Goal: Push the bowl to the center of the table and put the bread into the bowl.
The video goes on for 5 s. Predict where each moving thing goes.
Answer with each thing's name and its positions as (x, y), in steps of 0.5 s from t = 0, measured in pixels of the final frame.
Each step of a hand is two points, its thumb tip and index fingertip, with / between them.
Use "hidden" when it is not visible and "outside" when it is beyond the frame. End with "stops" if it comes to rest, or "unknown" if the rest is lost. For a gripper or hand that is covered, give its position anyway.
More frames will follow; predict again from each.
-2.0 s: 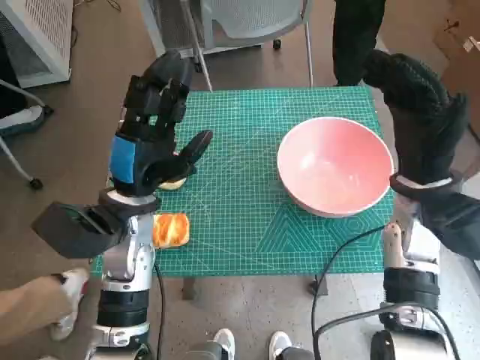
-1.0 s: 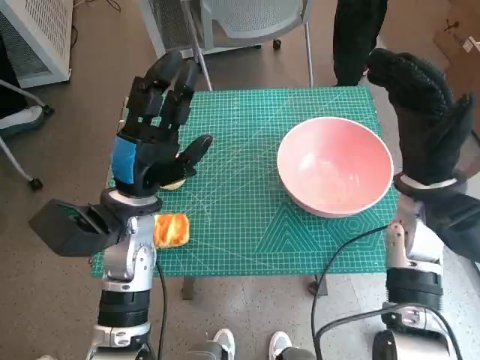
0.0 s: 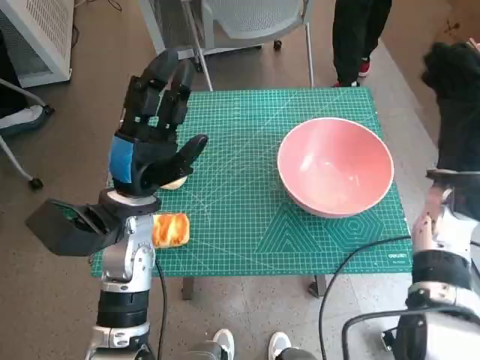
pink bowl: (335, 167) (326, 169) (318, 171) (297, 177) (272, 178) stops
left robot hand: (205, 137)/(187, 61) (203, 140)/(185, 66) (202, 143)/(183, 71) (198, 148)/(175, 76) (192, 152)/(165, 76) (181, 156)/(155, 83) (146, 190)/(128, 112) (136, 233)/(134, 156) (148, 268)/(163, 196) (154, 255)/(180, 207) (159, 251)/(185, 206)
right robot hand: (478, 94)/(435, 47) (444, 109)/(404, 84) (409, 125)/(374, 121) (377, 130)/(343, 131) (355, 108)/(323, 110) (367, 100)/(330, 101) (447, 79)/(379, 49) (478, 80)/(390, 34) (473, 85)/(381, 42) (465, 81)/(373, 43) (462, 85)/(371, 44)

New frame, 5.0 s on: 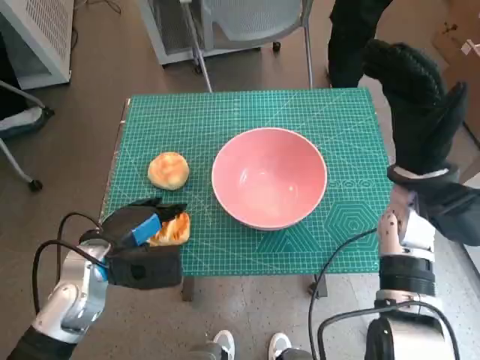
long ridged bread: (158, 231) (160, 221) (169, 206) (213, 175) (273, 166) (269, 179) (265, 186) (262, 183) (270, 177) stops
left robot hand: (159, 251)/(185, 206) (156, 241)/(189, 201) (161, 226)/(201, 190) (205, 195)/(251, 160) (260, 181)/(307, 151) (254, 187)/(300, 149) (245, 189)/(290, 140) (229, 182)/(273, 118) (183, 175)/(219, 104) (159, 183)/(189, 116) (162, 189)/(188, 129)
right robot hand: (462, 85)/(371, 44) (465, 90)/(373, 48) (468, 95)/(376, 51) (468, 99)/(377, 54) (467, 102)/(378, 56) (474, 107)/(387, 60) (475, 110)/(391, 64) (468, 112)/(385, 67) (462, 112)/(381, 66) (459, 107)/(378, 63) (457, 103)/(375, 60)

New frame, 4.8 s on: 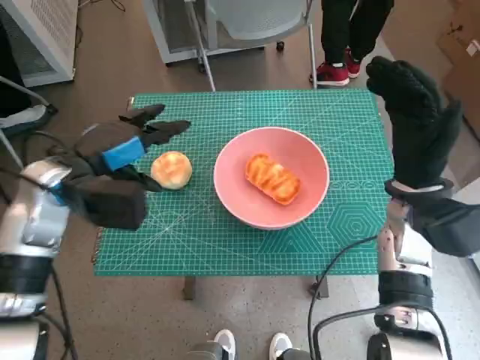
round bread bun: (169, 170) (169, 170) (169, 170) (168, 171) (170, 161) (224, 132) (278, 159) (272, 170) (275, 180) (259, 205) (259, 201)
left robot hand: (161, 188)/(189, 124) (163, 189)/(187, 137) (168, 189)/(187, 149) (169, 189)/(187, 156) (171, 179)/(189, 150) (214, 150)/(246, 116) (261, 174)/(305, 149) (256, 185)/(301, 159) (257, 191)/(302, 152) (262, 192)/(301, 138) (246, 167)/(253, 102)
right robot hand: (457, 103)/(376, 60) (457, 104)/(374, 60) (461, 105)/(377, 60) (469, 111)/(384, 63) (473, 114)/(387, 64) (474, 112)/(388, 60) (465, 114)/(381, 65) (472, 112)/(387, 65) (475, 114)/(390, 65) (469, 114)/(387, 66) (470, 102)/(384, 56)

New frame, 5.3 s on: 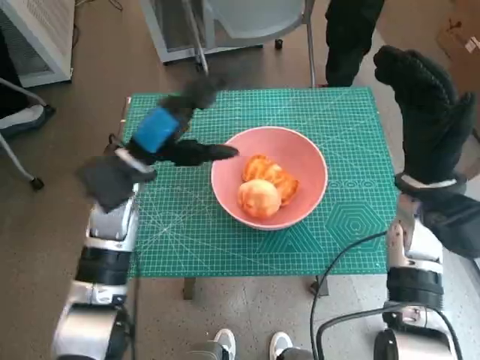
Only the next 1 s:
left robot hand: (237, 152)/(223, 81) (217, 146)/(209, 49) (210, 140)/(198, 49)
right robot hand: (470, 94)/(383, 50) (463, 79)/(371, 39) (448, 69)/(362, 36)

